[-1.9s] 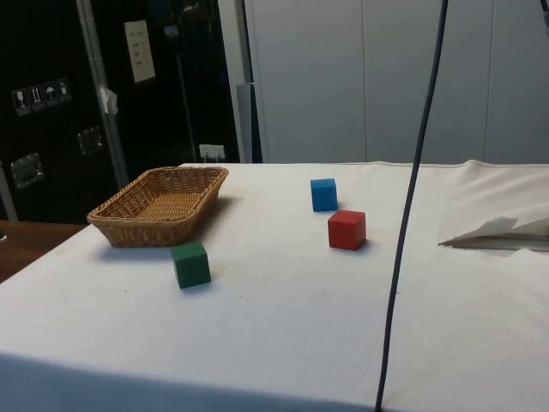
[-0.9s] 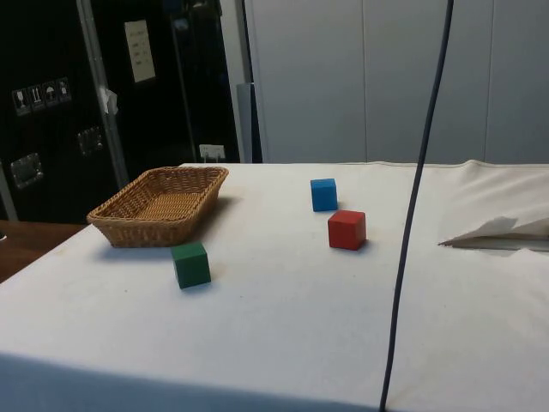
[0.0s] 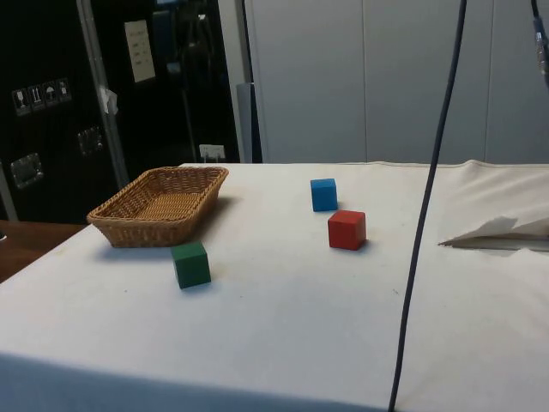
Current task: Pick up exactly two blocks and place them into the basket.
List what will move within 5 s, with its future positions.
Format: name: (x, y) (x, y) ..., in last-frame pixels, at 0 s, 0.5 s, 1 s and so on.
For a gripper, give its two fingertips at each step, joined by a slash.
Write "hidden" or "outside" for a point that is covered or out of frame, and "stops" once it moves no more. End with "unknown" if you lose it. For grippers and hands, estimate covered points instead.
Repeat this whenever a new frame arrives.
black robot gripper: (177, 83)/(203, 81) (195, 123)/(219, 114) (220, 148)/(240, 136) (245, 162)/(260, 149) (264, 173)/(274, 158) (272, 179)/(283, 163) (273, 179)/(284, 162) (285, 181)/(294, 165) (297, 192)/(301, 174) (308, 201)/(307, 184) (319, 201)/(318, 183)

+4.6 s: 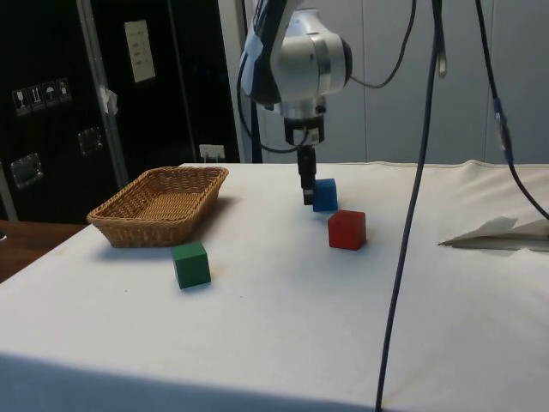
blue block: (324, 195) (324, 195) (323, 192) (318, 190) (293, 175) (262, 159) (252, 154) (232, 148) (209, 142) (185, 156) (171, 179)
black robot gripper: (310, 203)/(308, 185) (322, 200)/(320, 183) (322, 198)/(321, 185) (317, 195)/(317, 184) (293, 180)/(293, 170) (260, 164)/(262, 154) (250, 161)/(252, 151) (230, 155)/(233, 145) (207, 149)/(211, 139) (182, 163)/(188, 153) (168, 186)/(174, 175)

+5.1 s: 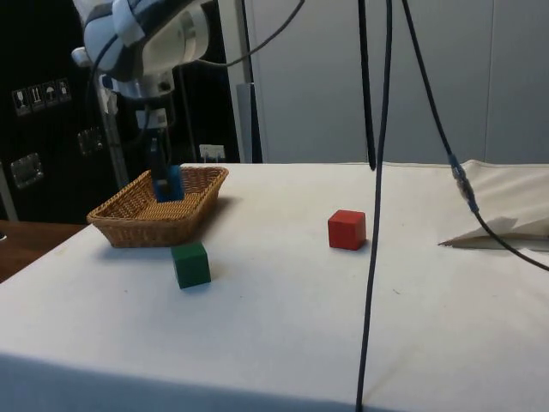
blue block: (168, 184) (160, 204) (159, 208) (157, 212) stops
black robot gripper: (165, 191)/(172, 179) (155, 213)/(164, 197) (155, 200)/(164, 184) (155, 186)/(164, 170) (159, 175)/(169, 158) (166, 168)/(178, 152) (167, 167)/(183, 151) (172, 168)/(187, 151) (176, 169)/(192, 152) (185, 171)/(201, 155) (201, 174)/(215, 158)

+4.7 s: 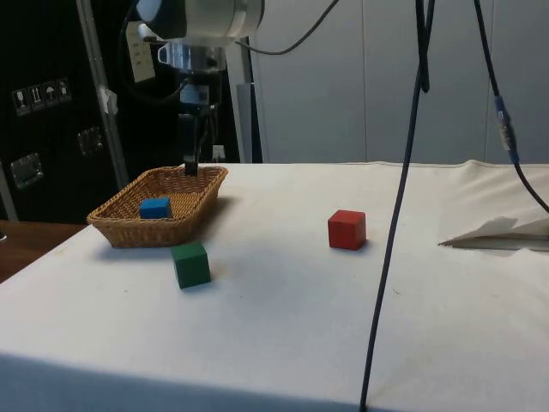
black robot gripper: (191, 173)/(207, 157) (207, 175)/(221, 158) (205, 159)/(220, 145) (215, 151)/(229, 138) (226, 152)/(239, 138) (243, 165)/(253, 149) (257, 172)/(264, 155) (262, 166)/(269, 151) (271, 166)/(276, 152) (280, 171)/(284, 157) (278, 161)/(282, 148)

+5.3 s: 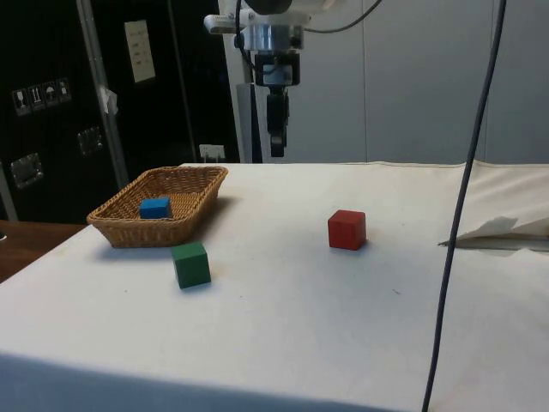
black robot gripper: (277, 154)/(281, 143) (280, 153)/(284, 143) (279, 142)/(280, 133) (286, 145)/(287, 136) (301, 162)/(303, 150) (305, 169)/(310, 155) (308, 175)/(317, 160) (310, 182)/(324, 166) (311, 186)/(330, 170) (314, 190)/(335, 173) (319, 202)/(341, 186)

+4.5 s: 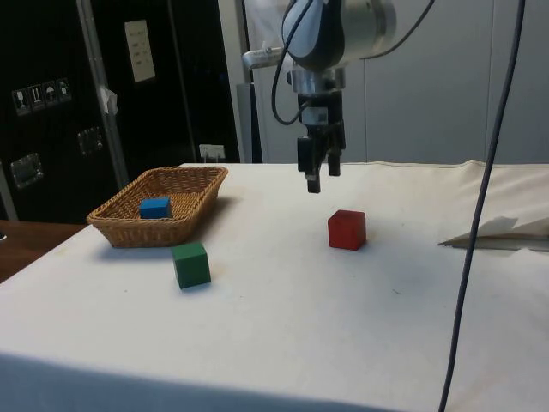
black robot gripper: (314, 190)/(335, 173) (319, 202)/(341, 186) (324, 214)/(347, 199) (329, 227)/(353, 212) (325, 228)/(349, 212) (324, 231)/(348, 214) (323, 232)/(348, 214) (323, 228)/(349, 212) (320, 217)/(348, 204) (320, 215)/(349, 200) (322, 221)/(350, 203)

